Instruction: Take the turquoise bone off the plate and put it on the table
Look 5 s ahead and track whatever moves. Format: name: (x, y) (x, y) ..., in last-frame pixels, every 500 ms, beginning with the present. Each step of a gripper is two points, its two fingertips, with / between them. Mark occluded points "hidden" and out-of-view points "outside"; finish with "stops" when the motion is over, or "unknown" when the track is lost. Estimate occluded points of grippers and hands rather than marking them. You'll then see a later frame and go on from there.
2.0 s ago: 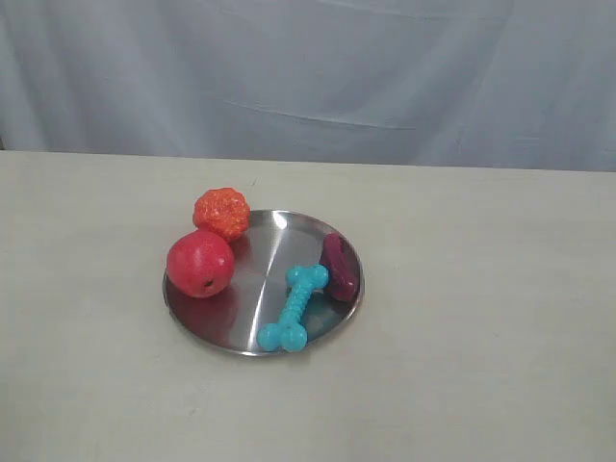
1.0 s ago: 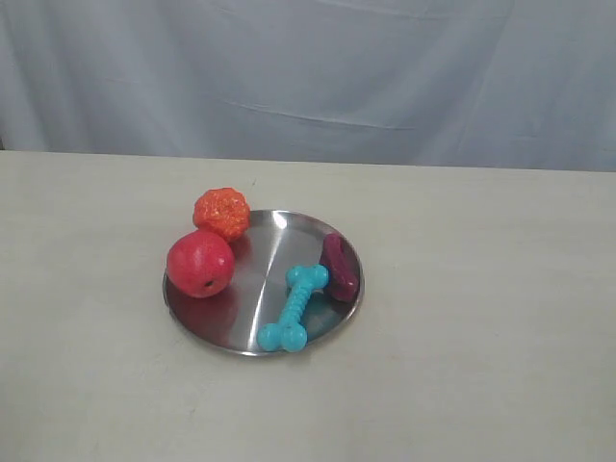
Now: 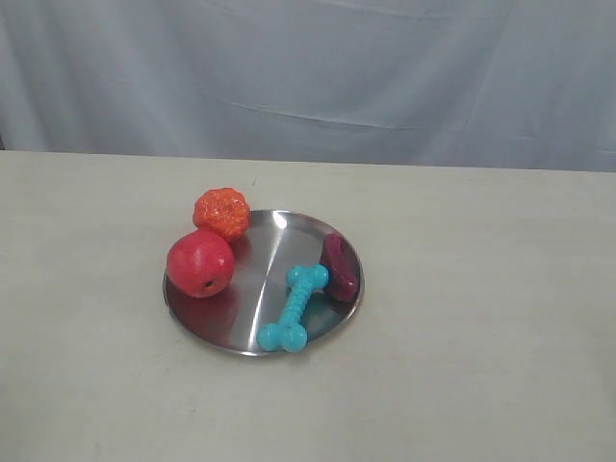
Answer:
turquoise toy bone: (295, 308) (295, 308) (295, 308) (295, 308) (295, 308) (295, 308) (295, 308) (295, 308) (298, 307) (298, 182) (468, 164)
red apple: (200, 264) (200, 264) (200, 264) (200, 264) (200, 264) (200, 264) (200, 264) (200, 264) (198, 269) (192, 273) (198, 272)
bumpy orange toy fruit: (221, 214) (221, 214) (221, 214) (221, 214) (221, 214) (221, 214) (221, 214) (221, 214) (213, 219) stops
robot's right gripper: outside outside outside outside (561, 98)/(561, 98) (421, 230)/(428, 228) (285, 263)/(336, 254) (278, 310)/(323, 305) (278, 311)/(309, 308) (276, 149)/(311, 142) (464, 129)/(497, 125)

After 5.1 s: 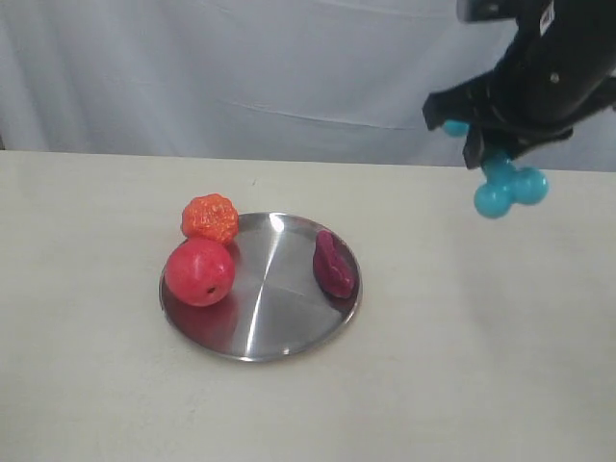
turquoise toy bone: (491, 162) (463, 254) (439, 272) (418, 287) (417, 286) (422, 292) stops
robot's right gripper: (467, 151)/(498, 147) (436, 259)/(461, 258) (411, 282)/(433, 283) (400, 281)/(422, 283) (391, 278)/(429, 280) (406, 244)/(425, 245) (477, 42)/(477, 42) outside outside outside outside

